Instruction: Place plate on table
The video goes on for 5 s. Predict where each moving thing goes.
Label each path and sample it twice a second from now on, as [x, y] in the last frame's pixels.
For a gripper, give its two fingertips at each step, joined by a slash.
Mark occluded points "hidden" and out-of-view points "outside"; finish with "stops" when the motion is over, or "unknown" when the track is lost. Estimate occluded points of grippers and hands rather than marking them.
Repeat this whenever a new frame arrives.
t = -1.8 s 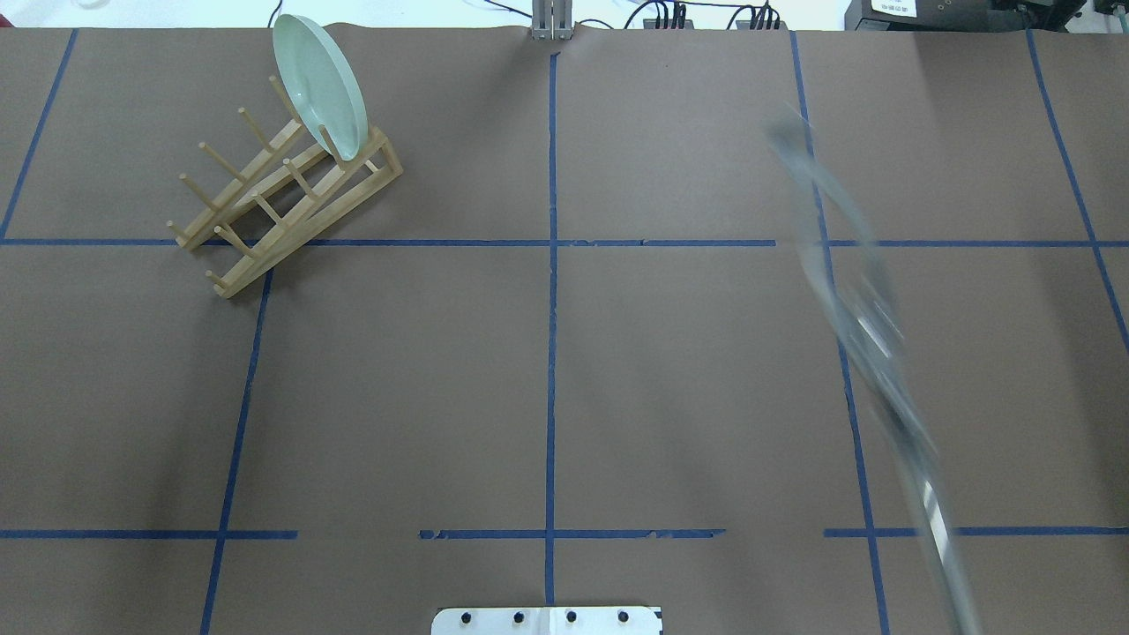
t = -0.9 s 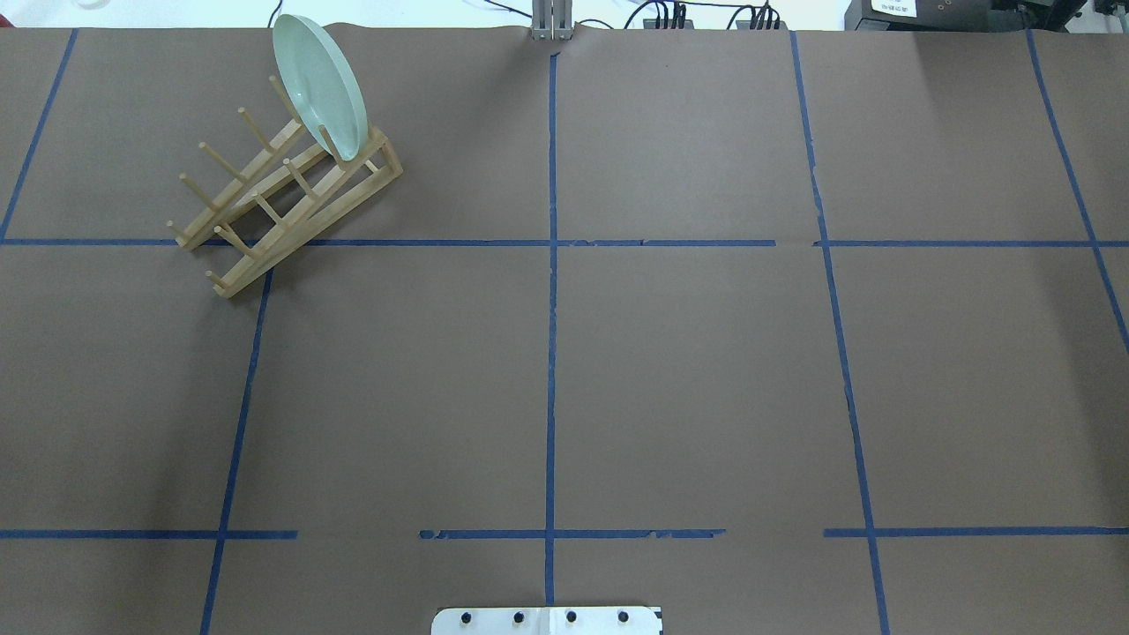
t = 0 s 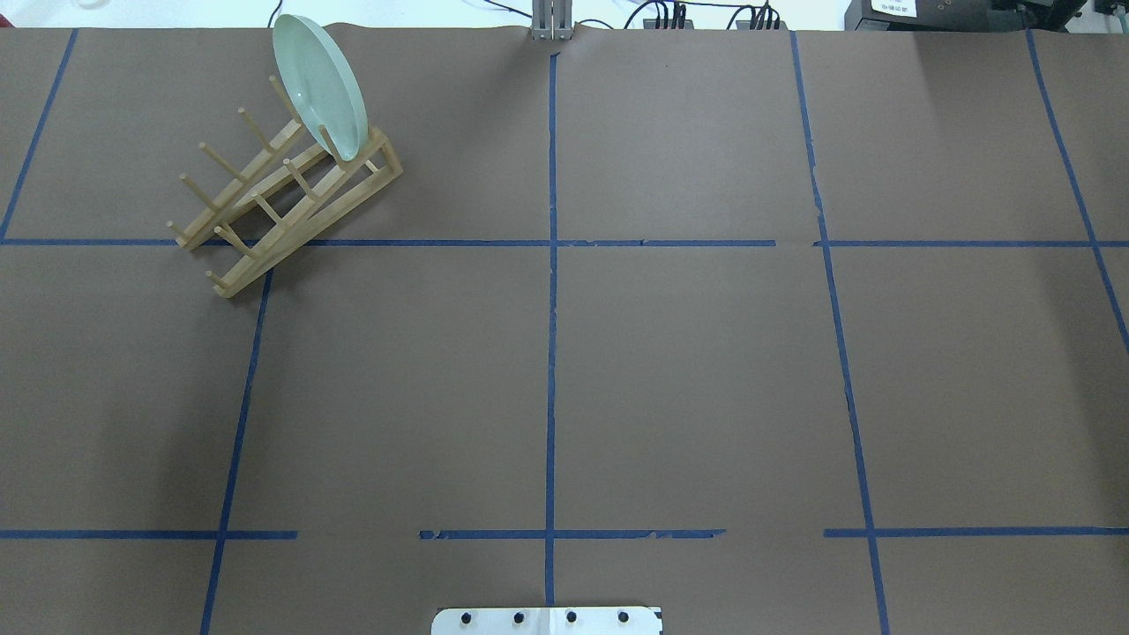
pale green plate: [319, 86] [319, 86] [319, 86] [319, 86] [319, 86] [319, 86] [323, 77] [327, 37] [353, 80] [398, 230] [404, 292]
black robot gripper: outside outside outside [219, 56]/[208, 0] [282, 60]/[274, 4] [305, 60]/[307, 15] [314, 32]/[322, 17] [309, 12]/[317, 2] outside [407, 180]/[411, 180] [444, 247]/[447, 253]

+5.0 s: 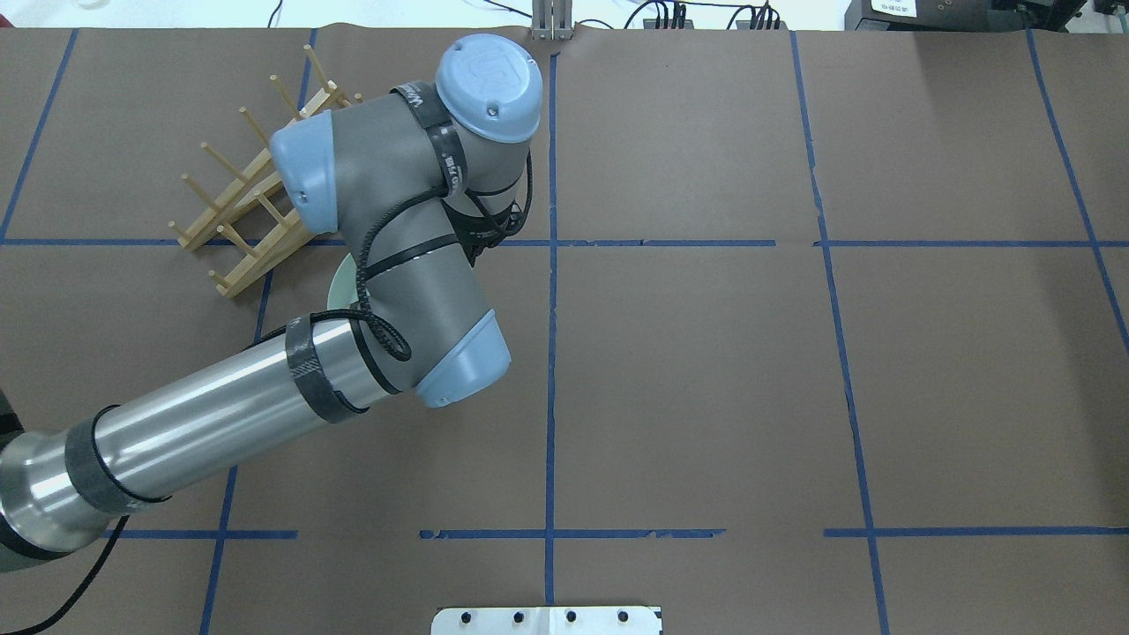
pale green plate: [404, 293] [406, 366] [409, 417] stops
black robot gripper: [444, 249]/[448, 254] [455, 326]/[458, 331] [464, 380]/[466, 386] [445, 329]/[470, 333] [317, 195]/[393, 193] [43, 96]/[94, 94] outside outside outside outside outside

